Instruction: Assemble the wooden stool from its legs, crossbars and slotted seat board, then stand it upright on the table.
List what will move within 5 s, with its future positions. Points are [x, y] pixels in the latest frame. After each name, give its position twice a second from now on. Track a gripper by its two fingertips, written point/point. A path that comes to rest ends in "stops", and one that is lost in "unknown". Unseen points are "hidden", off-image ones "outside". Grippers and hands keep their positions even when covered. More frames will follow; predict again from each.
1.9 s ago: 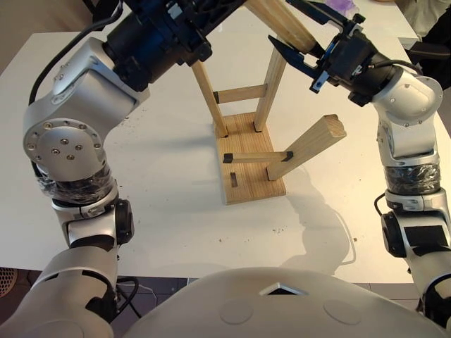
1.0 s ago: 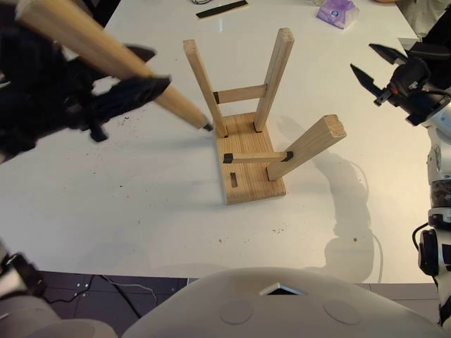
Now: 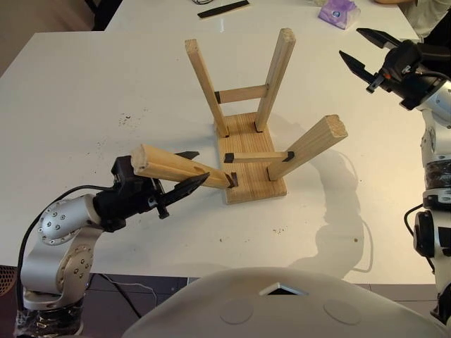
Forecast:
wooden stool leg: [185, 170] [189, 167] [199, 164] [201, 176] [197, 173] [208, 162] [220, 147] [226, 131] [228, 125] [227, 123] [225, 115]
wooden stool frame with slotted seat: [255, 128] [255, 128] [255, 128] [252, 130] [243, 135] [250, 129] [254, 118] [252, 106] [250, 101] [249, 100] [243, 93]
left gripper: [199, 153]/[210, 173] [205, 151]/[212, 173] [214, 149]/[221, 170] [219, 162]/[225, 185] [215, 161]/[220, 183] [224, 151]/[229, 172] [234, 138]/[240, 157] [240, 123]/[247, 140] [240, 116]/[247, 134] [238, 113]/[245, 130] [235, 106]/[244, 122]
right gripper: [339, 51]/[356, 29] [333, 60]/[348, 39] [323, 70]/[337, 50] [324, 63]/[339, 42] [320, 67]/[334, 46] [313, 60]/[328, 38] [313, 49]/[331, 28] [280, 25]/[299, 1] [234, 47]/[252, 27] [224, 101]/[233, 84] [230, 70]/[245, 60]

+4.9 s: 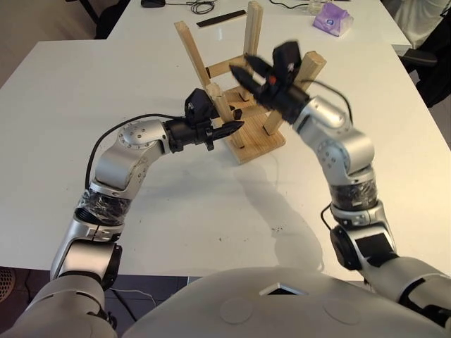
wooden stool leg: [225, 116] [223, 110] [223, 111] [212, 126] [216, 129] [224, 128] [228, 131] [226, 136] [226, 136] [227, 134] [229, 132]
wooden stool frame with slotted seat: [244, 94] [239, 88] [239, 88] [231, 103] [234, 106] [240, 105] [245, 107] [246, 113] [247, 114] [248, 112] [252, 112]
left gripper: [235, 108]/[245, 123] [231, 101]/[241, 116] [231, 102]/[241, 117] [222, 117]/[232, 133] [226, 120]/[237, 136] [234, 120]/[245, 136] [238, 122]/[248, 139] [238, 127]/[247, 145] [238, 128]/[247, 146] [239, 125]/[248, 143] [235, 130]/[250, 148]
right gripper: [229, 66]/[245, 56] [232, 87]/[245, 77] [225, 75]/[237, 66] [312, 50]/[330, 41] [343, 54]/[361, 44] [337, 58]/[355, 48] [309, 51]/[327, 42] [341, 58]/[360, 49] [335, 70]/[354, 61] [305, 85]/[324, 77] [290, 96]/[308, 87]

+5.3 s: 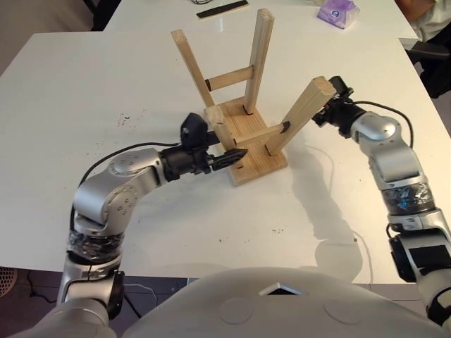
wooden stool leg: [225, 137] [248, 159] [285, 157] [307, 157] [305, 157] [314, 160] [322, 138] [321, 118] [313, 125] [305, 132] [305, 132]
wooden stool frame with slotted seat: [246, 115] [246, 123] [251, 127] [254, 130] [254, 130] [257, 136] [262, 139] [263, 142] [261, 151] [259, 161] [259, 161]
left gripper: [231, 133]/[248, 151] [185, 154]/[199, 172] [236, 145]/[250, 167] [247, 155]/[264, 178] [191, 166]/[207, 182] [180, 167]/[194, 180] [188, 174]/[202, 189] [186, 181]/[200, 197] [185, 187]/[198, 205] [184, 194]/[195, 212] [189, 196]/[198, 211]
right gripper: [300, 108]/[315, 88] [321, 178]/[325, 154] [307, 179]/[312, 157] [300, 178]/[307, 158] [302, 179]/[310, 160] [305, 184]/[312, 166] [318, 187]/[321, 168] [330, 191]/[329, 168] [331, 196]/[327, 173] [333, 201]/[326, 177] [326, 205]/[322, 188]

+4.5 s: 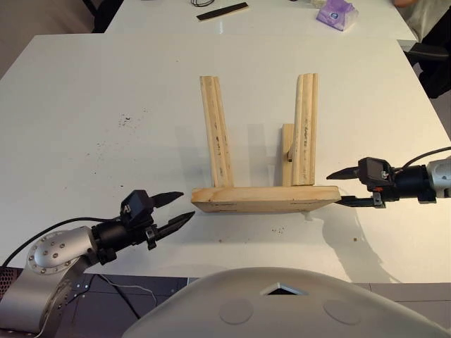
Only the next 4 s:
wooden stool leg: [305, 132] [305, 132] [305, 132] [295, 115] [301, 93] hidden [275, 70] stops
wooden stool frame with slotted seat: [259, 161] [259, 161] [259, 161] [251, 150] [255, 129] [257, 100] [250, 82] [247, 75] [247, 75]
left gripper: [184, 194]/[195, 212] [189, 196]/[198, 211] [194, 197]/[201, 209] [188, 197]/[196, 208] [174, 168]/[184, 179] [164, 125]/[175, 137] [168, 98]/[180, 108] [160, 106]/[178, 113] [157, 124]/[178, 124]
right gripper: [333, 201]/[326, 177] [326, 205]/[322, 188] [319, 208]/[318, 198] [319, 199]/[320, 192] [328, 185]/[329, 178] [339, 145]/[342, 138] [333, 94]/[337, 89] [349, 54]/[359, 52] [333, 107]/[344, 106]

